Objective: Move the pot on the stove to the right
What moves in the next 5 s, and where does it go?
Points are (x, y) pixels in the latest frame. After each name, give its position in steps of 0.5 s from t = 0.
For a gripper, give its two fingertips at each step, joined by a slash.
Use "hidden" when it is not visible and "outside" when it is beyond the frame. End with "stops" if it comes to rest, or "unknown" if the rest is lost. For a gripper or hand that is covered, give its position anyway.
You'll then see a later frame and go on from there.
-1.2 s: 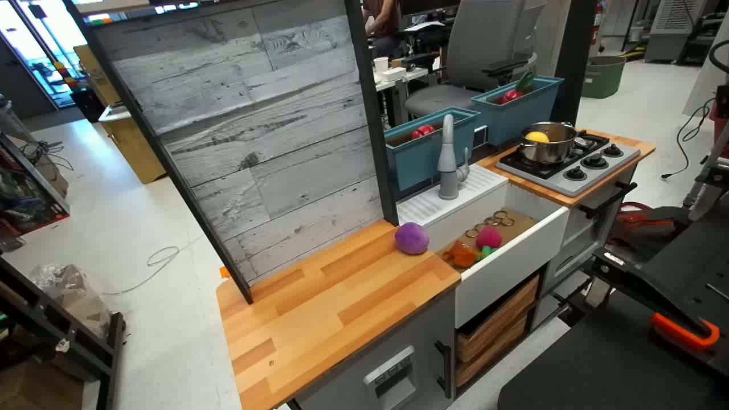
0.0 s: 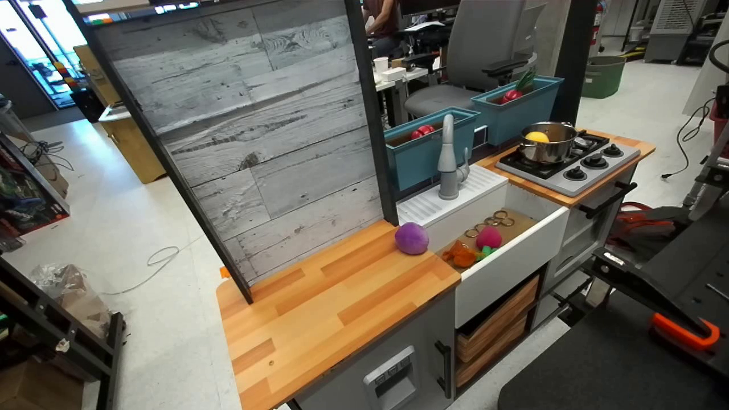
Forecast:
gripper: outside outside outside outside outside (640, 30)/(588, 43) (614, 78)/(568, 91) (594, 102)/(553, 116) (573, 118)/(536, 131) (562, 130)/(527, 144) (560, 138)/(527, 154)

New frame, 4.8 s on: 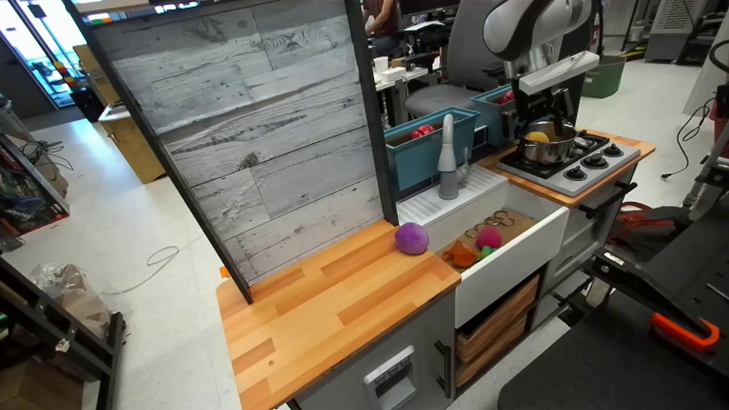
small steel pot: (548, 141) (549, 141) (554, 140) (576, 129) (595, 122) (606, 119) (595, 124) (588, 131) (578, 134) stops
yellow toy lemon: (536, 140) (539, 140) (544, 139) (570, 129) (591, 124) (603, 120) (590, 125) (584, 131) (575, 136) stops
gripper: (560, 136)/(525, 151) (561, 141)/(530, 159) (557, 150)/(543, 159) (555, 142)/(553, 143) (573, 120)/(570, 121) (578, 130)/(576, 131) (567, 125)/(565, 125) (562, 135)/(560, 136) (555, 136)/(547, 137) (561, 124)/(533, 130) (562, 118)/(526, 128)

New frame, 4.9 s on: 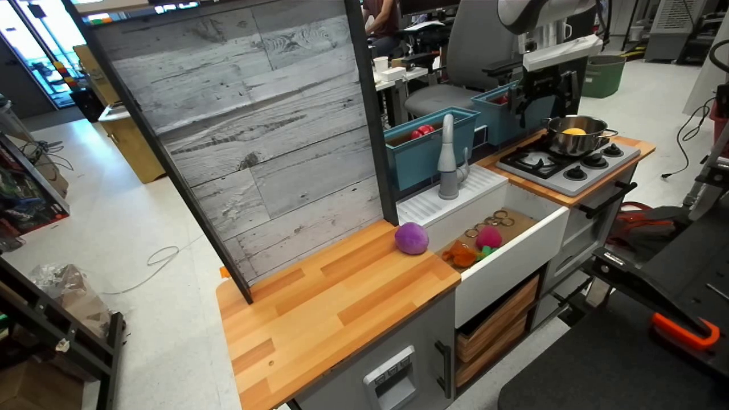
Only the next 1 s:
gripper: (563, 117)/(526, 127) (557, 128)/(523, 141) (541, 144)/(508, 156)

